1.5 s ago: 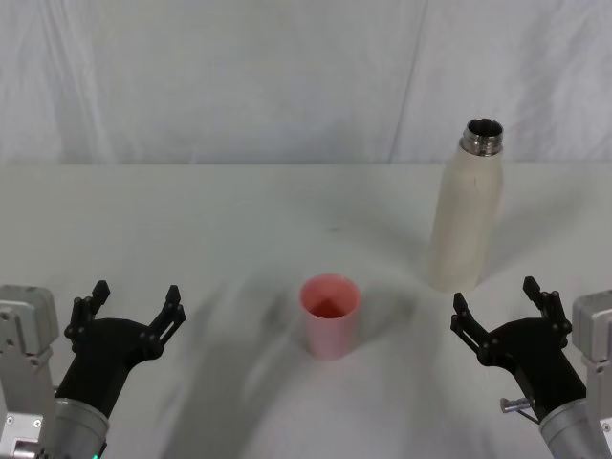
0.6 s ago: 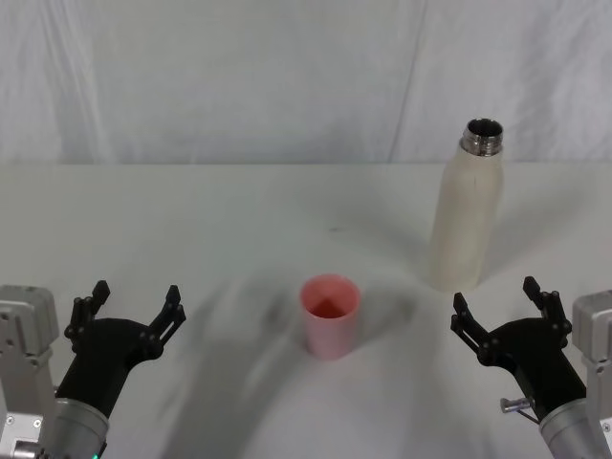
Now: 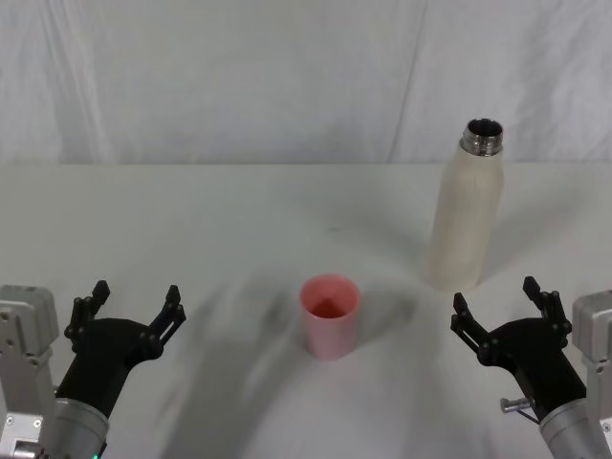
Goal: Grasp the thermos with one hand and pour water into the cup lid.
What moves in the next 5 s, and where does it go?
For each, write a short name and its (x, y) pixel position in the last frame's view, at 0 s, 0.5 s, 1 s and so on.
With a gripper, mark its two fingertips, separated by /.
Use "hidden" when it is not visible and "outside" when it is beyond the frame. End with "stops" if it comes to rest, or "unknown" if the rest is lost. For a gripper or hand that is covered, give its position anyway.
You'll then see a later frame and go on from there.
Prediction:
robot's right gripper: (458, 292)/(525, 279) (458, 292)/(525, 279) (458, 292)/(525, 279) (458, 292)/(524, 279) (458, 292)/(525, 279) (458, 292)/(525, 279) (464, 279)/(529, 265) (468, 260)/(531, 245) (461, 236)/(522, 221) (452, 222)/(509, 211) (446, 224)/(501, 215)

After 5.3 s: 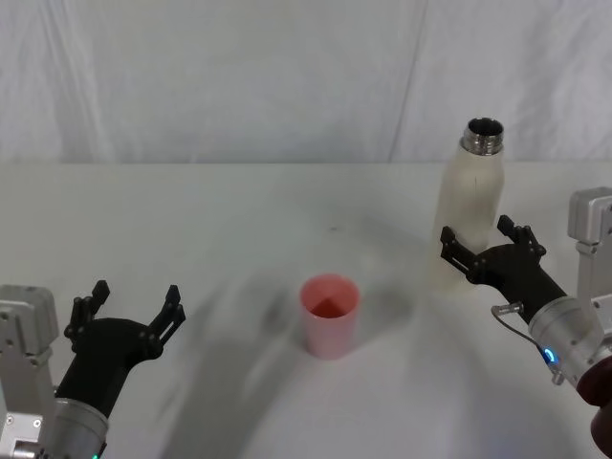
cream thermos bottle: (467, 209) (467, 209) (467, 209) (462, 208) (459, 205) (462, 205) (466, 206) (468, 207) (469, 207) (475, 195) (487, 177)
robot's right gripper: (444, 226)/(498, 218) (442, 227)/(496, 218) (436, 225)/(488, 216) (430, 222)/(481, 213) (424, 219)/(475, 210) (428, 218)/(478, 208) (428, 218)/(479, 208) (430, 217)/(479, 208) (430, 218)/(478, 208) (431, 213)/(480, 203) (449, 190)/(501, 172)

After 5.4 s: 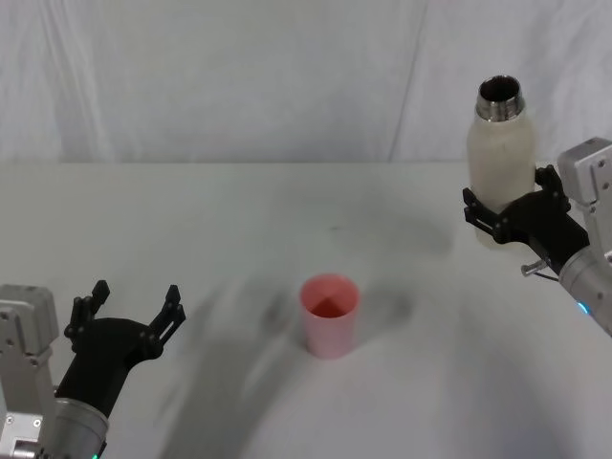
cream thermos bottle: (501, 167) (491, 187) (480, 207) (477, 215) (476, 220) (475, 225) (471, 219) (464, 210) (456, 205) (441, 206) (426, 215)
robot's right gripper: (466, 188)/(521, 162) (472, 198)/(527, 167) (465, 227)/(511, 182) (460, 242)/(502, 194) (460, 243)/(497, 194) (463, 239)/(494, 188) (461, 233)/(485, 181) (455, 223)/(475, 171) (448, 216)/(467, 165) (433, 219)/(450, 167) (418, 226)/(435, 175)

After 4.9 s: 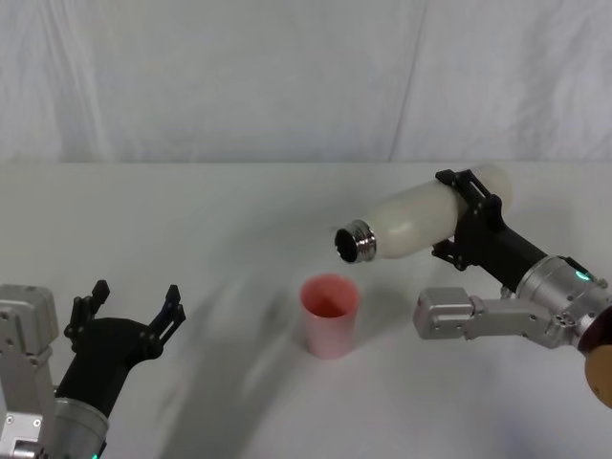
cream thermos bottle: (427, 213) (420, 220) (419, 226) stops
robot's right gripper: (420, 225)/(437, 174) (414, 230)/(429, 180) (414, 235)/(426, 185) stops

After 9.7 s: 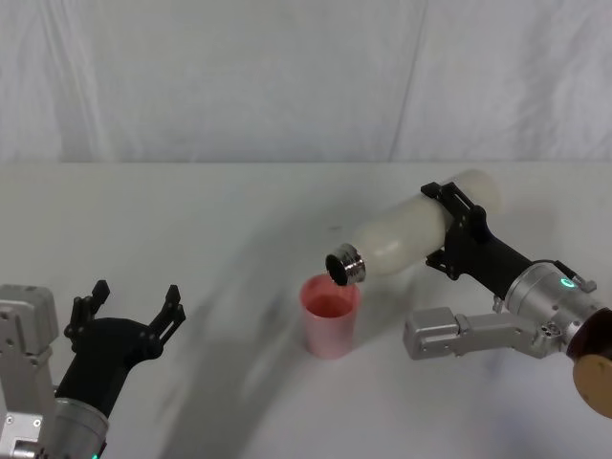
cream thermos bottle: (416, 227) (415, 214) (422, 200) (448, 186) (479, 173) (499, 171) (503, 188) (501, 197) (489, 193) (477, 190) (470, 187)
robot's right gripper: (413, 236)/(423, 187) (410, 225)/(424, 174) (408, 218)/(436, 165) (429, 191)/(477, 145) (450, 183)/(503, 152) (460, 190)/(513, 170) (465, 207)/(516, 193) (461, 217)/(512, 203) (447, 208)/(497, 194) (435, 202)/(484, 188) (432, 202)/(480, 188)

